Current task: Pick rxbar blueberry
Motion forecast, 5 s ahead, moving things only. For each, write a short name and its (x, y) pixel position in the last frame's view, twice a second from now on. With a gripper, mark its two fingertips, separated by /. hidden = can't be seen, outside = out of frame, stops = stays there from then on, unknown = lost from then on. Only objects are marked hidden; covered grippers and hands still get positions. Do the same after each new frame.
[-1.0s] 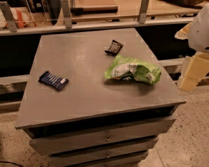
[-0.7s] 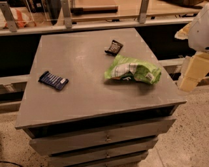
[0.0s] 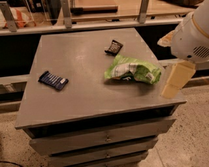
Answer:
robot gripper: (165, 100)/(158, 43) (136, 111)/(138, 54) (113, 111)/(125, 57) (95, 109)/(115, 57) (85, 107)/(106, 57) (73, 108)/(98, 62) (61, 107)/(87, 65) (52, 106)/(77, 66) (47, 104)/(72, 65) (45, 98)/(72, 63) (44, 95)/(72, 63)

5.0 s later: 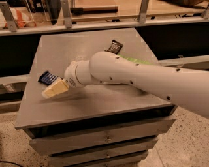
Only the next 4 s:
dark blue snack bar: (54, 81) (54, 81) (54, 81) (53, 80) (53, 80) (51, 78) (49, 74) (47, 68) (46, 61)
robot gripper: (44, 95)/(72, 63) (46, 94)/(72, 66) (47, 91)/(69, 67) (47, 89)/(65, 69) (48, 85)/(63, 70) (48, 83)/(56, 73) (46, 80)/(54, 69) (45, 73)/(53, 62) (45, 67)/(52, 56)

